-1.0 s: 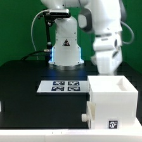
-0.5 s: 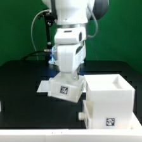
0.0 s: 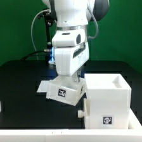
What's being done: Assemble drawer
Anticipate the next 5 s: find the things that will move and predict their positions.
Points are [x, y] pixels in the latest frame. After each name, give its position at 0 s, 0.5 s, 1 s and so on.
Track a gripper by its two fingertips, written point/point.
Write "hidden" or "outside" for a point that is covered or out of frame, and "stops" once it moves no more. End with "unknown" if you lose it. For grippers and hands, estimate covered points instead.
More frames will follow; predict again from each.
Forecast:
white drawer with knob: [66, 90] [69, 95] [74, 101] [77, 104] [78, 102] [81, 101] [83, 102] [82, 104] stops
white drawer housing box: [107, 101] [109, 102] [112, 102] [112, 102] [111, 102] [112, 102] [113, 103] stops
white drawer with knob: [101, 115] [103, 116] [105, 117] [105, 118] [104, 117] [105, 117] [106, 117] stops
gripper: [76, 82]/[77, 81] [78, 88]/[78, 88] [78, 90]/[78, 89] [82, 93]/[81, 92] [80, 92]/[80, 91] [86, 91]/[86, 90] [85, 92]/[85, 90] [77, 88]/[76, 79] [64, 93]/[65, 83] [58, 97]/[60, 86] [52, 103]/[55, 91]

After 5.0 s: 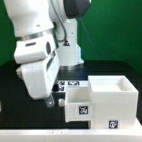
white drawer with knob: [82, 104] [82, 104] [98, 103] [105, 103] [106, 102] [107, 102] [107, 103] stops
gripper: [52, 103]/[55, 91] [59, 107]/[62, 95] [83, 105]/[85, 93] [86, 103]/[87, 91] [83, 104]/[85, 92] [85, 103]/[88, 91] [85, 104]/[85, 93] [85, 105]/[84, 94] [84, 105]/[83, 94] [77, 106]/[76, 94] [59, 100]/[61, 90]

